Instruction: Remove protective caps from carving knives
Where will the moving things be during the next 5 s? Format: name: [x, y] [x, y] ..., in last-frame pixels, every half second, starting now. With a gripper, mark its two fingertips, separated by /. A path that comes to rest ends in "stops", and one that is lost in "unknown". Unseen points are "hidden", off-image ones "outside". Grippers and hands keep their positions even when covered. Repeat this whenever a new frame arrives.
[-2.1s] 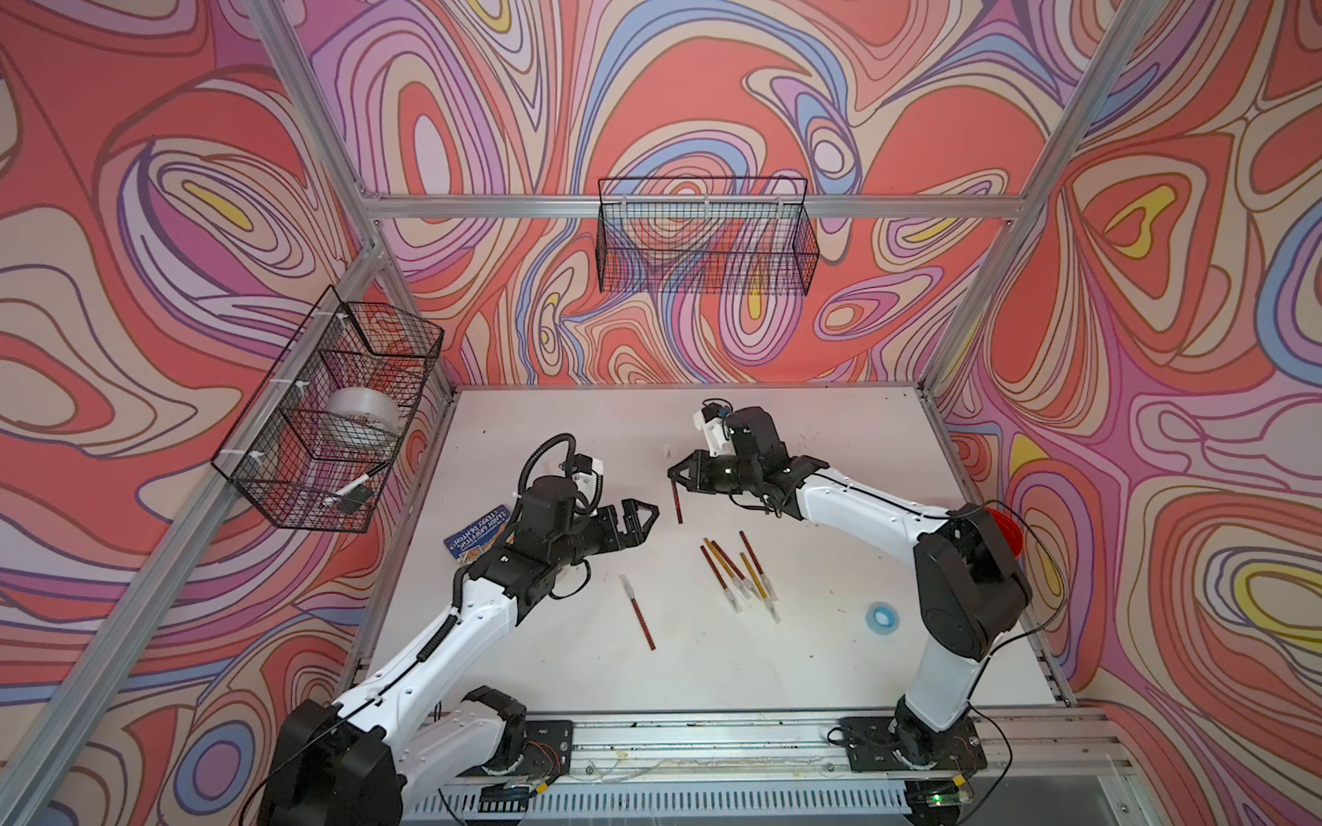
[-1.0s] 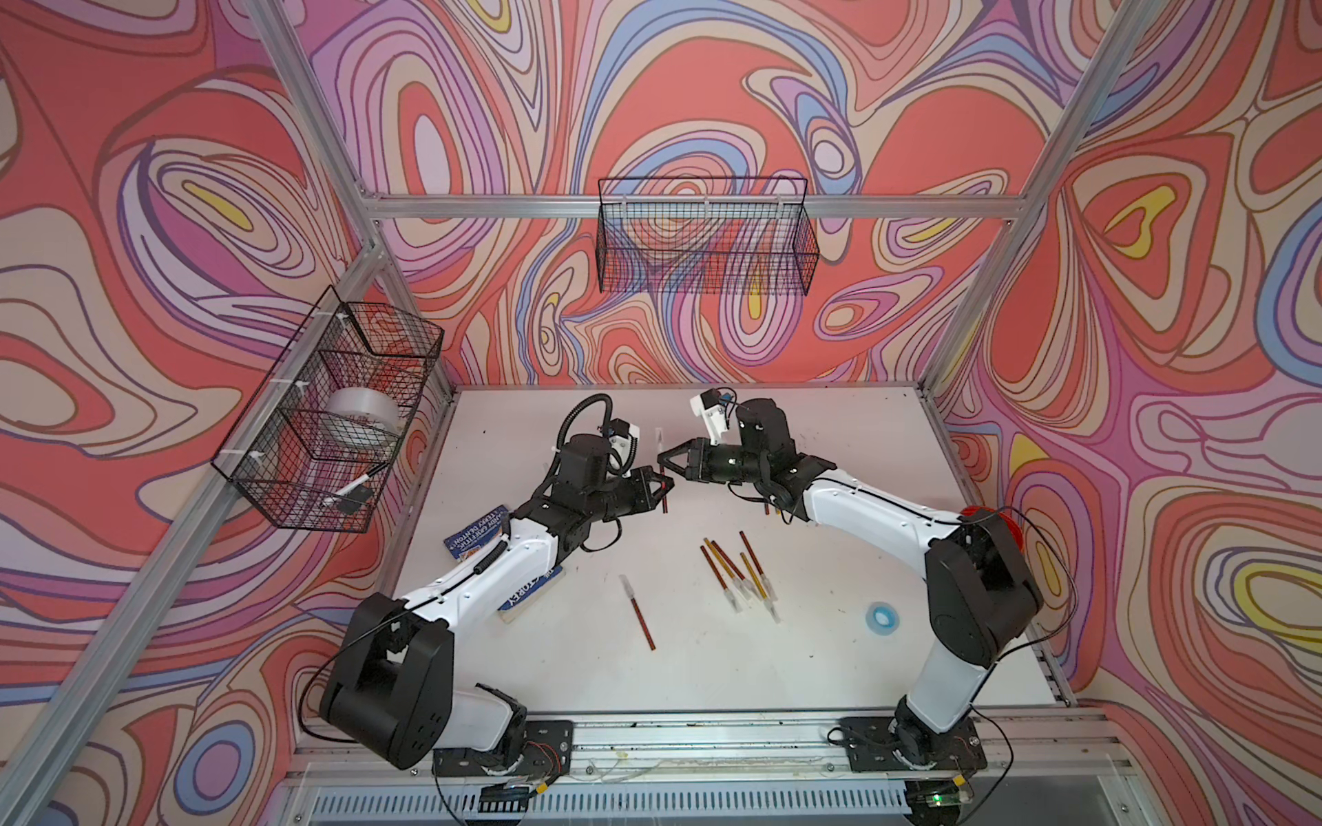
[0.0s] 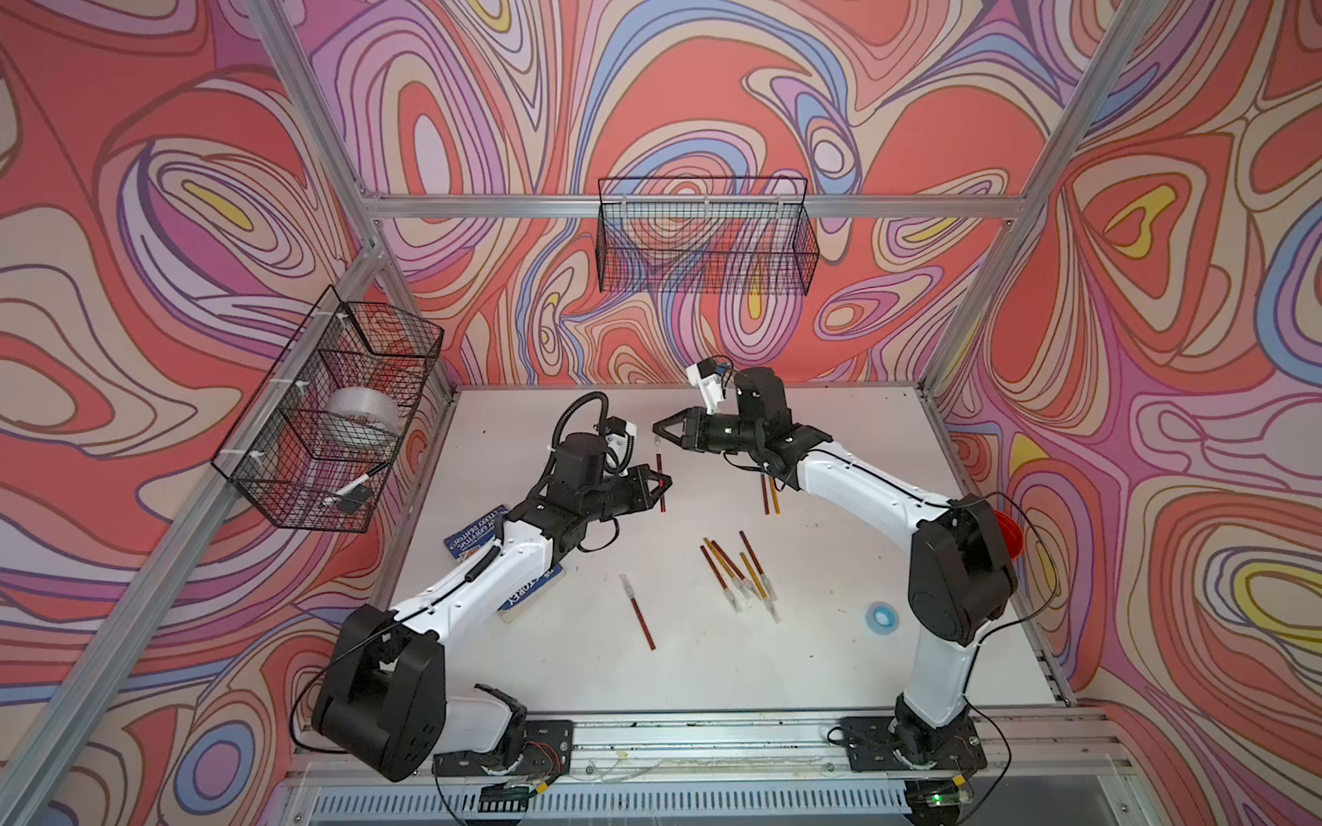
red carving knife: [661, 473] [658, 475] [645, 488] [596, 495] [585, 497] [588, 499] [590, 501] [617, 485] [659, 483] [675, 482] [679, 481]
clear protective cap: [657, 427] [653, 410] [663, 402] [660, 444] [613, 497] [603, 513] stops
robot's left gripper: [669, 481]/[671, 481] [666, 482]/[668, 481] [655, 500]/[657, 500] [603, 498]/[606, 497] [588, 504]/[591, 502] [590, 504]/[592, 503] [594, 507]/[597, 506] [613, 492]/[616, 491] [671, 491]/[674, 490] [681, 489]/[684, 488] [681, 486]/[689, 485]
robot's right gripper: [655, 428]/[657, 428] [652, 413]/[653, 413] [660, 402]/[661, 402] [664, 440]/[665, 440] [606, 499]/[607, 499] [594, 509]/[598, 509] [592, 511]/[603, 510] [651, 457]/[660, 457] [674, 443]/[685, 444] [668, 450]/[675, 451] [669, 455]/[671, 455]

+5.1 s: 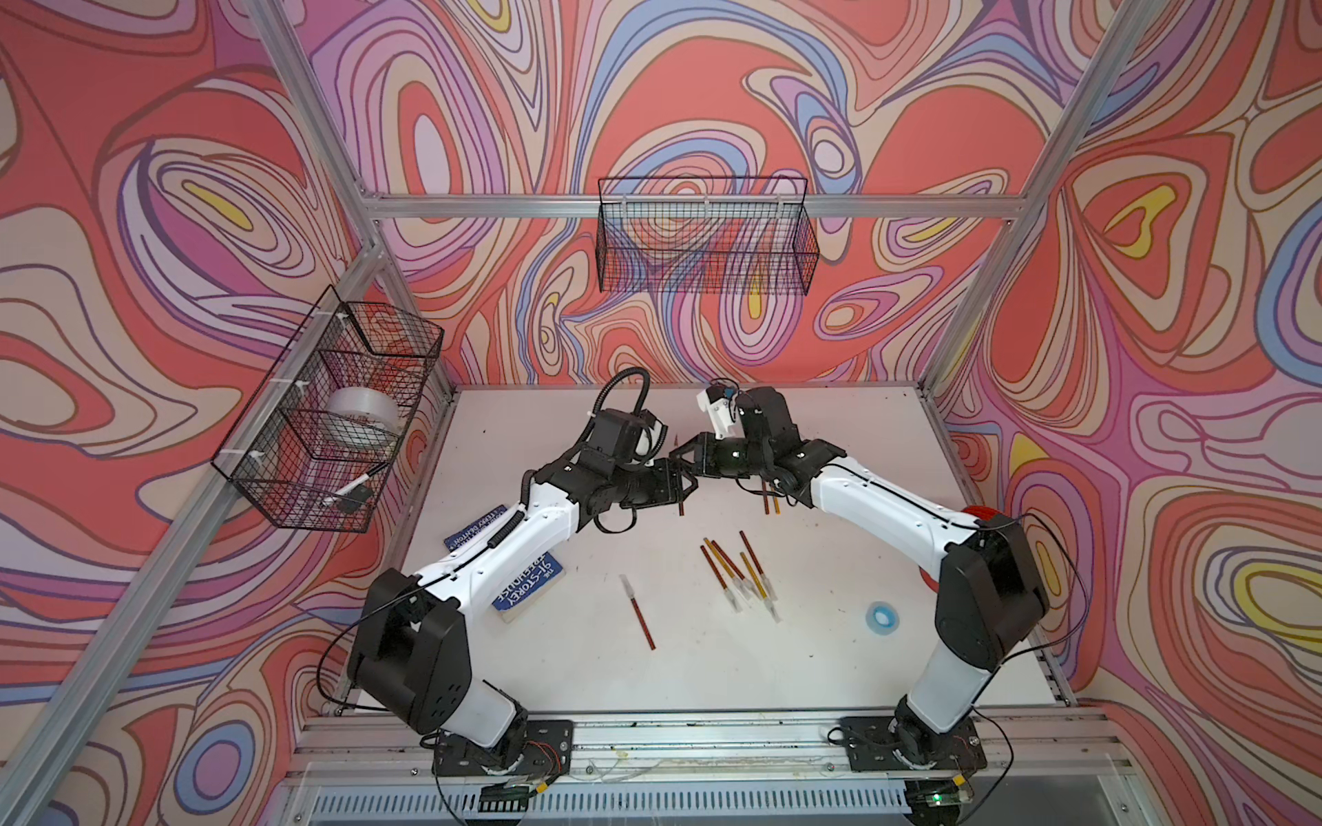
red carving knife: [680, 481] [706, 469] [737, 486] [745, 487] [750, 485] [752, 485] [754, 485] hidden [754, 485] stops
robot's left gripper: [674, 488]/[697, 484] [650, 502]/[694, 495] [632, 506]/[677, 496] [634, 510]/[677, 500] [637, 512]/[680, 501] [637, 512]/[680, 501] [634, 509]/[677, 498] [576, 529]/[619, 505] [546, 536]/[587, 504] [537, 551]/[578, 517] [538, 555]/[579, 521]
robot's right gripper: [671, 456]/[673, 456] [700, 449]/[703, 449] [734, 470]/[737, 470] [744, 472]/[747, 473] [747, 471]/[754, 472] [746, 470]/[755, 471] [750, 465]/[761, 466] [691, 514]/[705, 512] [642, 589]/[657, 580] [635, 615]/[649, 605] [627, 601]/[630, 600]

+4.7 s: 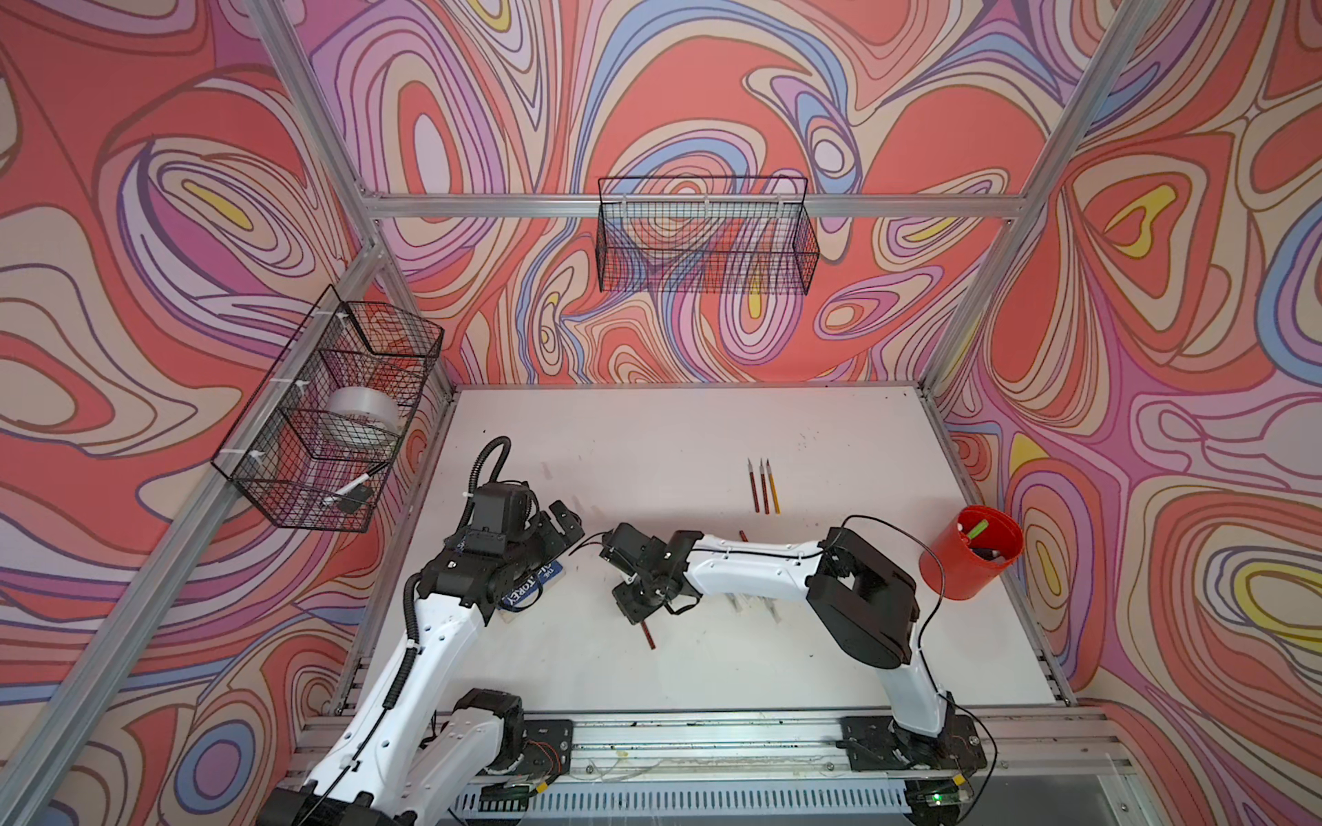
red carving knife: [640, 617] [648, 580] [656, 542] [663, 504] [654, 478] [649, 472] [648, 471] [647, 470] [650, 475] [657, 487] [651, 498]
clear protective cap: hidden hidden hidden [653, 469] [645, 441] [642, 435] [641, 433] [641, 427] [646, 408] [657, 378] [704, 417]
robot's left gripper: [536, 553]/[577, 519] [540, 544]/[582, 512] [556, 526]/[597, 499] [598, 511]/[636, 498] [629, 506]/[656, 499] [656, 489]/[662, 487] [658, 486]/[660, 485] [657, 482]/[659, 481] [655, 485]/[658, 484] [665, 504]/[667, 504] [660, 514]/[662, 513]
robot's right gripper: [628, 607]/[638, 601] [625, 600]/[628, 599] [648, 561]/[650, 560] [655, 487]/[657, 487] [647, 460]/[648, 460] [643, 456]/[644, 457] [640, 454]/[647, 457] [637, 430]/[645, 432] [638, 431]/[640, 431] [654, 384]/[656, 385] [703, 418]/[707, 419]

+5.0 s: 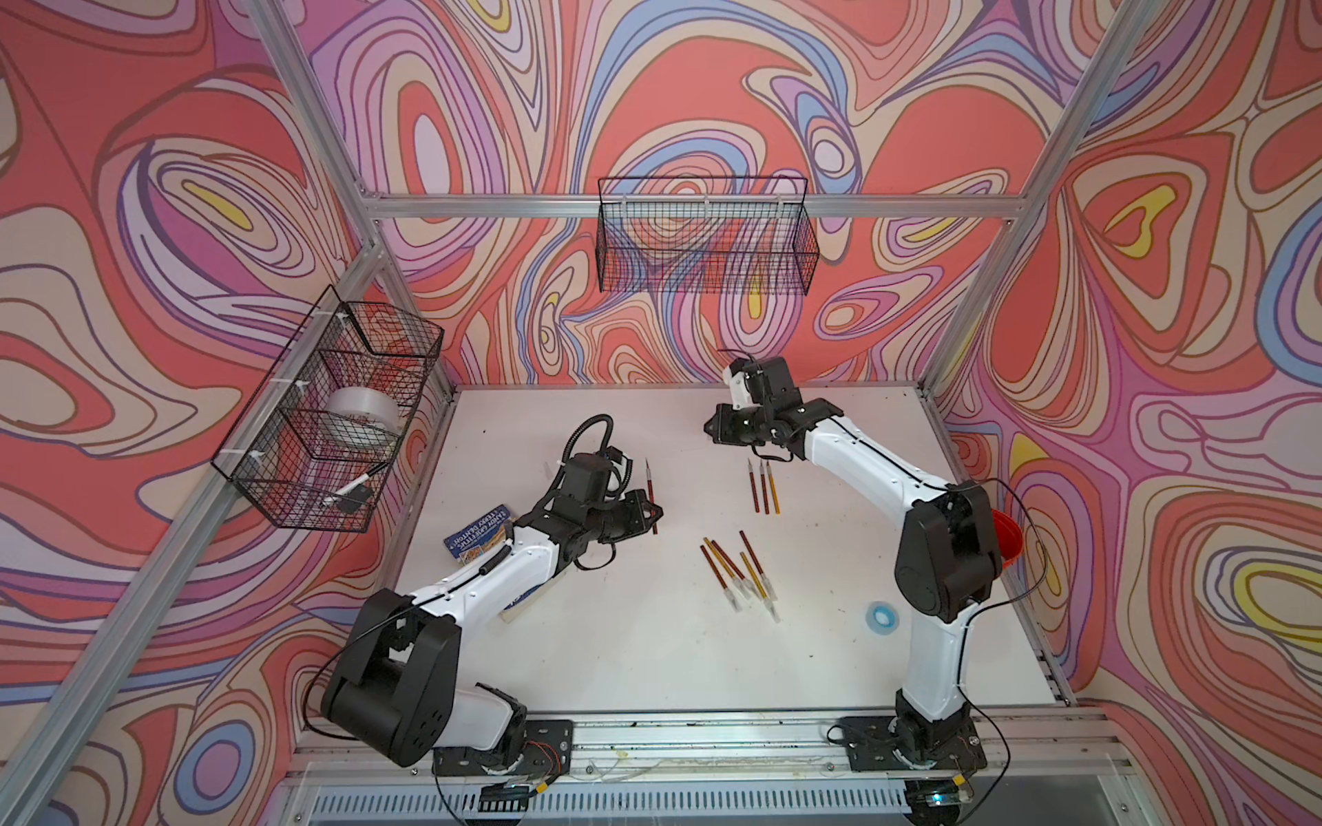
red carving knife: [651, 498] [617, 492] [591, 489] [587, 494] [588, 497] [601, 491] [616, 484] [630, 476] [632, 474] [640, 472] [698, 467]
clear protective cap: [706, 423] [660, 466] [623, 503] [614, 519] stops
robot's left gripper: [659, 513]/[662, 512] [631, 509]/[634, 508] [597, 503]/[599, 502] [594, 509]/[597, 507] [597, 510]/[600, 509] [623, 503]/[625, 502] [637, 494]/[640, 493] [639, 490]/[642, 490] [640, 490]/[643, 489] [630, 490]/[657, 483] [615, 491]/[654, 482]
robot's right gripper: [706, 426]/[710, 426] [691, 475]/[695, 475] [621, 504]/[624, 503] [609, 517]/[619, 515] [617, 511]/[628, 509] [625, 467]/[636, 466] [621, 474]/[632, 474] [636, 458]/[647, 457] [620, 462]/[626, 462] [625, 456]/[627, 456] [692, 455]/[695, 456]

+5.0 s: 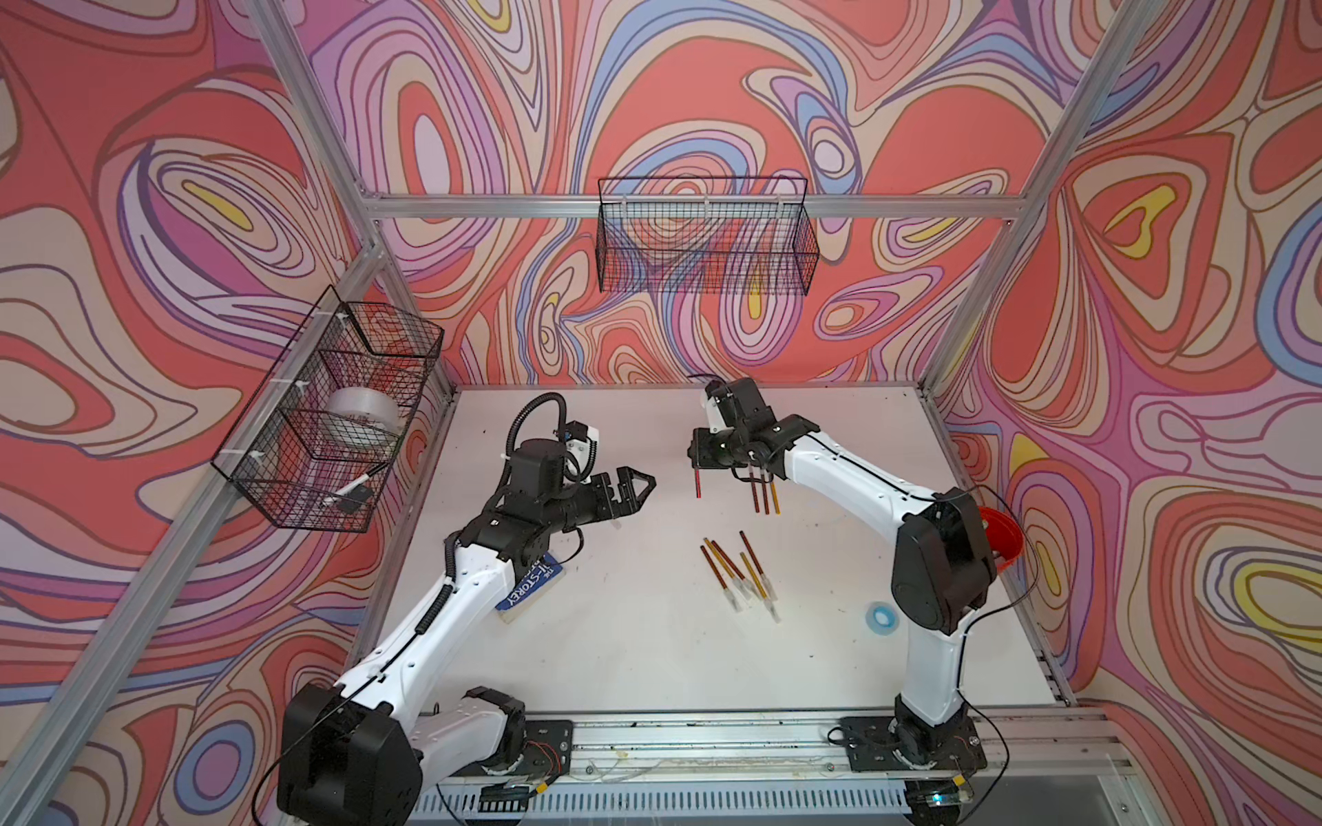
red carving knife: [696, 465] [725, 494] [732, 488] stops
red carving knife: [717, 574] [717, 574] [717, 574] [717, 574] [717, 574] [717, 574] [717, 574] [717, 574] [713, 572] [693, 560] [675, 549]
clear protective cap: [733, 601] [733, 601] [733, 601] [733, 601] [733, 601] [733, 601] [733, 601] [733, 601] [729, 599] [710, 587] [691, 576]
robot's left gripper: [616, 491]/[654, 482] [613, 493]/[652, 483] [613, 495]/[652, 484] [613, 496]/[652, 485] [613, 497]/[653, 486] [610, 498]/[650, 487] [596, 496]/[636, 480] stops
robot's right gripper: [689, 452]/[691, 452] [720, 486]/[723, 486] [729, 480]/[731, 480] [732, 473]/[741, 474] [732, 473]/[741, 473] [740, 475]/[750, 476] [727, 529]/[732, 528] [714, 568]/[720, 566] [713, 574]/[719, 572] [701, 568]/[703, 567] [667, 537]/[669, 536]

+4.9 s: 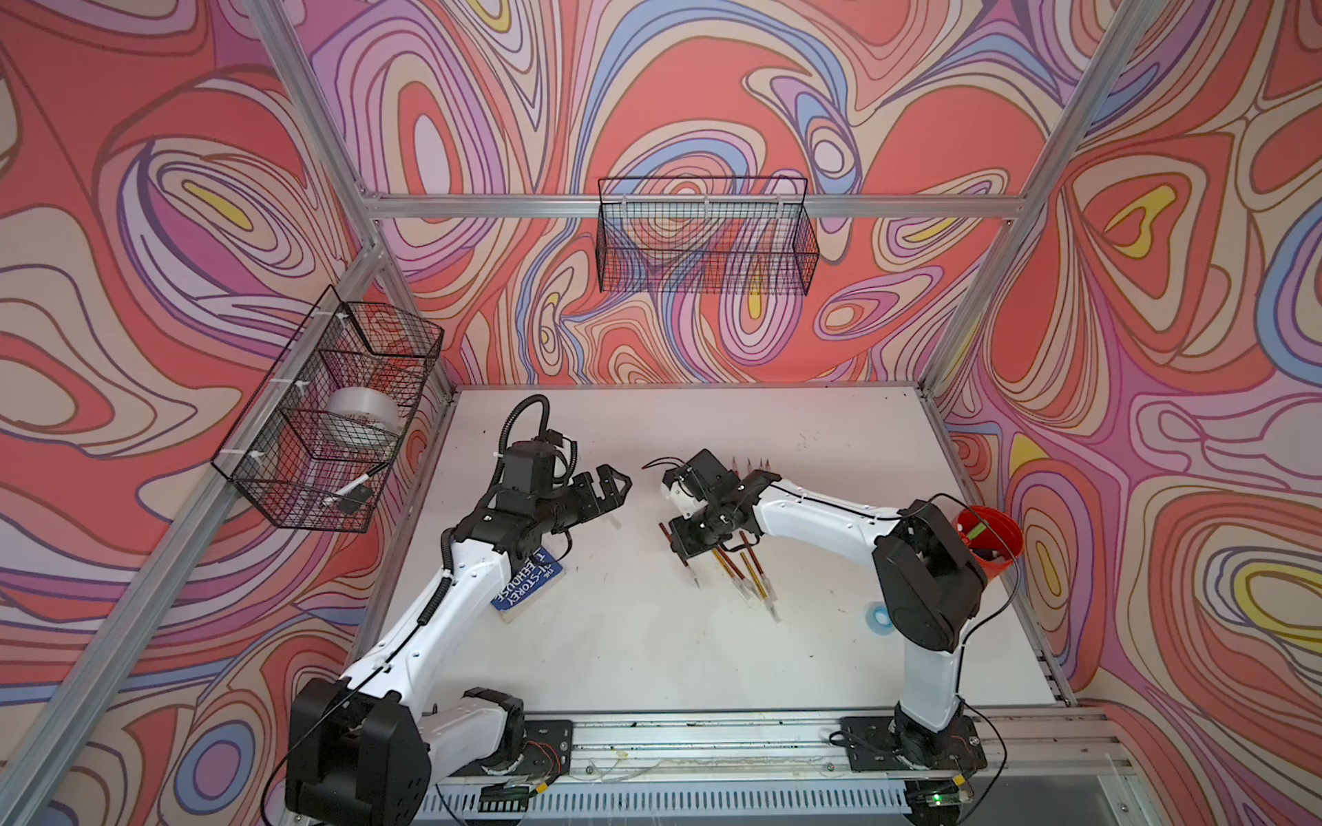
red carving knife: [678, 551] [664, 538] [651, 525] [638, 512] [636, 509] [634, 497] [637, 468] [644, 456] [644, 444] [638, 425] [634, 423]
clear protective cap: [694, 578] [680, 566] [667, 553] [653, 541] [651, 537] [652, 523] [662, 489] [672, 469] [675, 450] [671, 432] [667, 427]
robot's left gripper: [589, 501]/[629, 482] [596, 515]/[633, 497] [614, 499]/[631, 489] [628, 485]/[630, 484] [626, 484]/[628, 483] [619, 472]/[621, 471] [621, 447]/[622, 445] [620, 438]/[620, 436] [616, 435]/[615, 432] [610, 419]/[609, 417] [604, 416]/[603, 414]
robot's right gripper: [674, 549]/[676, 548] [642, 504]/[644, 503] [635, 507]/[637, 506] [632, 505]/[634, 504] [624, 504]/[634, 500] [650, 495]/[659, 490] [615, 532]/[621, 526] [623, 516]/[632, 507] [641, 464]/[647, 458] [634, 469]/[640, 465] [627, 433]/[635, 427]

